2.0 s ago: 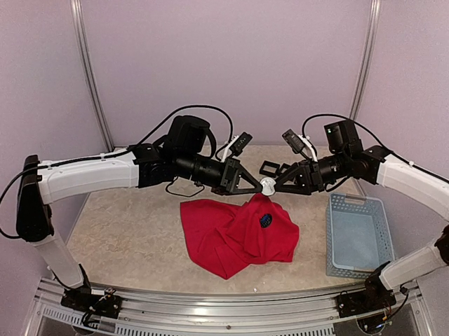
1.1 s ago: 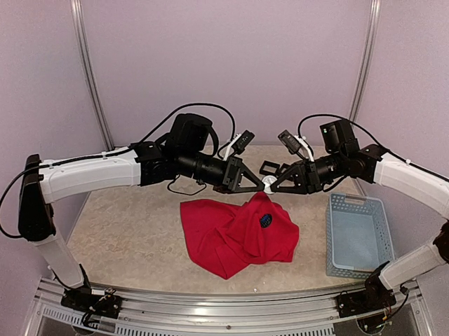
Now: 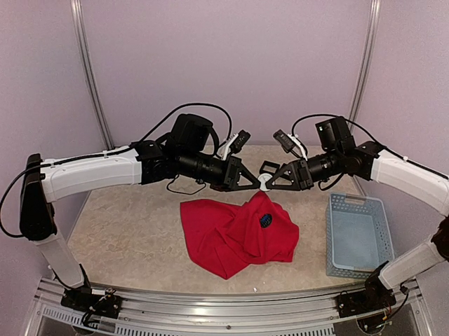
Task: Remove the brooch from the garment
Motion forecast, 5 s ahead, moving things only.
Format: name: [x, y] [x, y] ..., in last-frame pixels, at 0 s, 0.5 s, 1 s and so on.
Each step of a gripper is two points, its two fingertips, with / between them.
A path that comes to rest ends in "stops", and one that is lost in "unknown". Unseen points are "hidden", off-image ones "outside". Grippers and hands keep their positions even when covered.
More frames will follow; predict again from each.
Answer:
round white-backed brooch: [265, 182] [263, 181] [263, 181] [263, 180] [262, 187] [263, 189] [265, 190] [266, 187] [274, 169] [292, 157] hidden
robot's left gripper: [260, 186]/[260, 186] [258, 186]/[258, 186] [257, 186]/[258, 186] [257, 185]/[257, 185] [256, 191]/[256, 191] [257, 192]/[257, 192] [258, 193]/[259, 193] [259, 191]/[259, 191] [243, 189]/[260, 186] [216, 175]/[236, 171] [196, 180]/[216, 176]
robot's right gripper: [267, 185]/[267, 185] [266, 185]/[266, 185] [266, 183]/[266, 184] [266, 182]/[267, 182] [271, 164]/[273, 164] [271, 182]/[271, 182] [271, 186]/[271, 186] [270, 188]/[269, 188] [281, 167]/[281, 167] [294, 159]/[295, 158] [295, 160]/[296, 159]

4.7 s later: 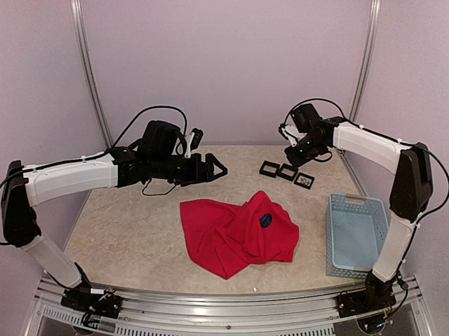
round white-backed brooch: [291, 159] hidden hidden hidden hidden hidden hidden hidden [289, 172] stops
dark blue brooch with white back: [266, 220] [266, 220] [266, 220] [266, 220] [266, 220] [266, 221] [267, 222] [267, 223] [266, 222] [259, 197] [258, 175]
red garment: [239, 232] [239, 232] [239, 232] [239, 232] [239, 232] [239, 232] [239, 233] [239, 233] [238, 233] [238, 227] [237, 221]
robot's left gripper: [206, 176]/[227, 172] [191, 180]/[212, 176] [188, 178]/[208, 174] [187, 179]/[208, 174] [188, 180]/[209, 175] [189, 179]/[210, 174] [224, 184]/[245, 182] [251, 205]/[272, 204] [263, 218]/[265, 217] [248, 187]/[248, 186] [252, 164]/[252, 164]
robot's right gripper: [293, 160]/[294, 160] [295, 162]/[295, 162] [292, 164]/[293, 164] [293, 168]/[294, 168] [294, 169]/[295, 169] [287, 171]/[295, 165] [291, 155]/[303, 148] [300, 186]/[310, 181] [305, 187]/[312, 183] [298, 174]/[305, 175] [274, 163]/[281, 166]

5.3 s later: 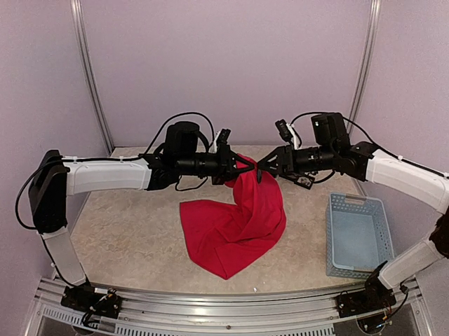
dark blue brooch with white back: [259, 176] [257, 174] hidden [255, 175] [255, 176] hidden [256, 173] [273, 155] [272, 161] [269, 159] [265, 154]
robot's left gripper: [252, 167]/[253, 167] [252, 165]/[252, 164] [252, 164]/[252, 163] [250, 169]/[251, 168] [250, 168]/[251, 168] [250, 168]/[250, 168] [248, 170]/[251, 165] [225, 166]/[244, 153] [240, 139]/[257, 130] [259, 149]/[262, 148] [257, 159]/[258, 159]
robot's right gripper: [257, 166]/[264, 168] [250, 173]/[258, 172] [252, 172]/[259, 171] [258, 165]/[268, 163] [253, 176]/[262, 174] [247, 178]/[255, 176] [254, 174]/[255, 174] [273, 156]/[274, 156] [272, 163]/[273, 163] [272, 160]/[272, 160] [268, 153]/[269, 153]

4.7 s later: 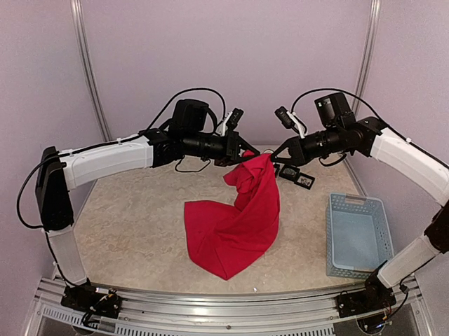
dark blue brooch with white back: [268, 156] [262, 151] [261, 147] [258, 148] [256, 154] [255, 157] [255, 158] [253, 159] [252, 160] [252, 159] [254, 156]
robot's left gripper: [258, 156]/[259, 156] [256, 160]/[257, 159] [227, 151]/[240, 143] [238, 141]/[250, 135] [249, 152]/[254, 149] [253, 158]/[255, 158] [251, 164]/[253, 163] [250, 161]/[251, 161] [250, 162]/[251, 161] [250, 161]/[251, 161] [246, 162]/[256, 158]
robot's right gripper: [272, 158]/[272, 157] [265, 151]/[266, 151] [266, 146]/[266, 146] [261, 154]/[261, 154] [259, 159]/[259, 159] [257, 159]/[257, 159] [260, 157]/[258, 156] [263, 163]/[263, 163] [258, 167]/[258, 167] [258, 162]/[257, 162] [257, 159]/[257, 159]

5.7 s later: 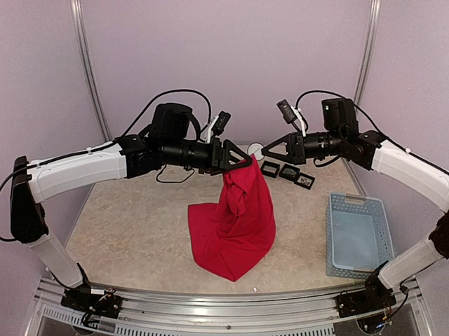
dark blue brooch with white back: [256, 151] [262, 138] [263, 128] [257, 127] [250, 130] [248, 134] [245, 148] [236, 162] [237, 165] [241, 178] [240, 187]
red garment: [235, 218] [238, 213] [241, 207] [241, 203] [240, 205] [238, 208] [237, 214] [236, 221] [236, 223] [239, 225] [238, 228]
robot's left gripper: [242, 165]/[251, 161] [240, 148]/[243, 146] [258, 154]/[261, 151] [234, 126]/[240, 122] [242, 129]/[247, 125] [246, 129]/[247, 129] [242, 148]/[242, 147] [234, 159]/[235, 159] [236, 162]/[236, 162] [239, 174]/[240, 173] [238, 183]/[239, 183]
robot's right gripper: [263, 151]/[263, 151] [270, 142]/[271, 142] [270, 128]/[270, 128] [264, 129]/[264, 129] [256, 131]/[256, 131] [254, 135]/[254, 135] [254, 138]/[257, 137] [240, 171]/[248, 165] [244, 178]/[245, 177] [257, 181]/[262, 178] [263, 195]/[268, 185]

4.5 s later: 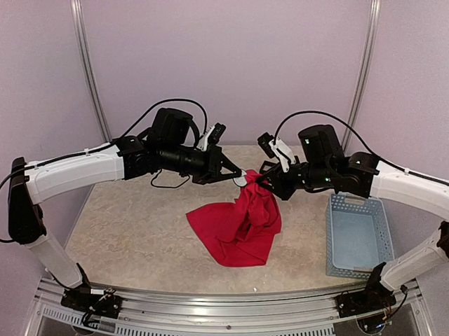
dark blue brooch with white back: [241, 178] [240, 187] [249, 197] [252, 200] [252, 200] [253, 191] [256, 159] [257, 136] [255, 135] [254, 137] [254, 139]
red garment: [239, 225] [238, 228] [238, 230] [238, 231] [238, 231] [238, 229] [241, 221] [242, 212] [244, 213] stops
robot's left gripper: [239, 174]/[240, 173] [238, 183]/[239, 183] [248, 194]/[249, 194] [253, 196]/[254, 196] [256, 197]/[256, 197] [246, 192]/[262, 191] [233, 157]/[251, 152] [242, 150]/[251, 145] [247, 147]/[251, 144] [251, 145]/[251, 145] [248, 156]/[248, 156]
robot's right gripper: [257, 181]/[262, 178] [263, 195]/[268, 185] [260, 197]/[260, 193] [262, 192]/[261, 190] [260, 197]/[260, 197] [260, 192]/[260, 191] [264, 156]/[264, 156] [266, 135]/[266, 135] [263, 136]/[263, 136] [262, 138]/[262, 138] [263, 144]/[261, 145]

